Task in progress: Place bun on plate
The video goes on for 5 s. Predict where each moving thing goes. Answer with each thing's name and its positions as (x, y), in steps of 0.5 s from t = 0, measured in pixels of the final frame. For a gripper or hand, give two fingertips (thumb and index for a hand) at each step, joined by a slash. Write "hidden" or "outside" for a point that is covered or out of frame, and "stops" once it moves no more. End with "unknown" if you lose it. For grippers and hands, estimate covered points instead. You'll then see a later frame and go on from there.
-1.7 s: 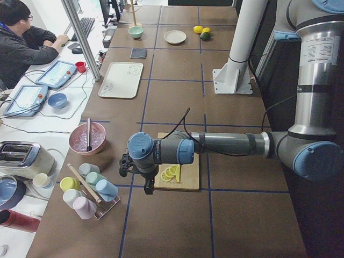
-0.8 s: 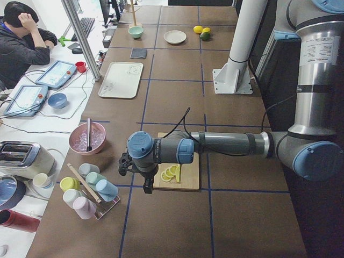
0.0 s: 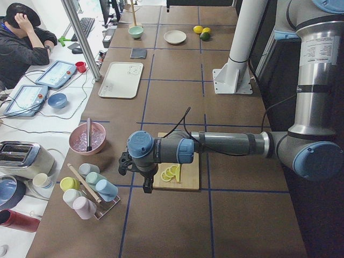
round cream plate: (175, 37) (175, 37) (175, 37) (175, 37) (175, 37) (171, 35) (167, 32) (164, 33) (162, 45) (164, 57) (167, 70)
person's hand: (18, 21)/(16, 15) (18, 21)/(16, 15) (18, 22)/(16, 16) (23, 25)/(21, 19) (28, 28)/(25, 23) (29, 29)/(26, 24) (28, 29)/(26, 25) (28, 29)/(26, 25) (28, 27)/(26, 22) (29, 26)/(27, 20) (29, 26)/(26, 19)
robot's right gripper: (169, 13)/(169, 10) (172, 23)/(173, 20) (174, 31)/(175, 27) (176, 34)/(177, 29) (177, 34)/(177, 32) (177, 33)/(177, 33) (174, 27)/(174, 26) (165, 29)/(165, 29) (167, 48)/(167, 48) (170, 63)/(170, 63) (172, 67)/(172, 67)

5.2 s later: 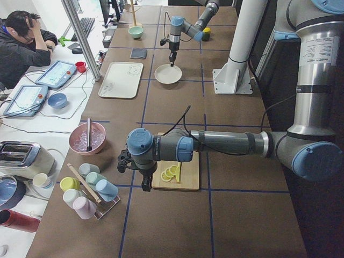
robot's left gripper: (150, 188)/(153, 168) (150, 188)/(153, 168) (149, 186)/(152, 167) (145, 169)/(149, 151) (158, 138)/(160, 123) (171, 138)/(171, 124) (174, 140)/(175, 127) (175, 142)/(175, 129) (177, 143)/(178, 131) (178, 143)/(178, 133) (177, 142)/(178, 135)
robot's right gripper: (173, 68)/(173, 68) (174, 69)/(174, 69) (173, 69)/(175, 66) (167, 58)/(170, 54) (165, 44)/(167, 39) (164, 32)/(164, 26) (164, 23)/(164, 18) (166, 17)/(166, 13) stops

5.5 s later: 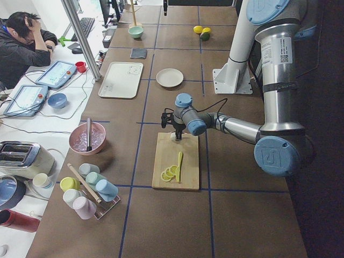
small white bun: (176, 137) (174, 132) (172, 108) (170, 86) (171, 82) (171, 78) stops
robot's left gripper: (177, 140)/(177, 136) (176, 136)/(177, 133) (170, 113)/(170, 110) (173, 84)/(173, 82) (173, 79)/(173, 77) (173, 78)/(173, 76) (172, 79)/(172, 77) (172, 81)/(172, 76) (168, 81)/(169, 73) (160, 87)/(162, 78) (145, 109)/(150, 98)
robot's right gripper: (166, 17)/(166, 12) (167, 17)/(167, 12) (167, 16)/(167, 12) (168, 13)/(168, 9) (170, 9)/(169, 5) (170, 9)/(170, 5) (170, 9)/(170, 5) (170, 9)/(170, 5) (170, 9)/(170, 5) (170, 7)/(169, 3) (173, 4)/outside

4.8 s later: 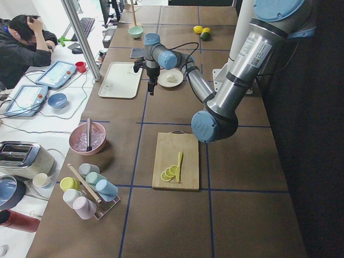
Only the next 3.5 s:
robot's left gripper: (152, 96)/(156, 87) (138, 127)/(144, 115) (133, 172)/(140, 155) (144, 195)/(149, 175) (150, 198)/(153, 177) (152, 194)/(154, 174) stops

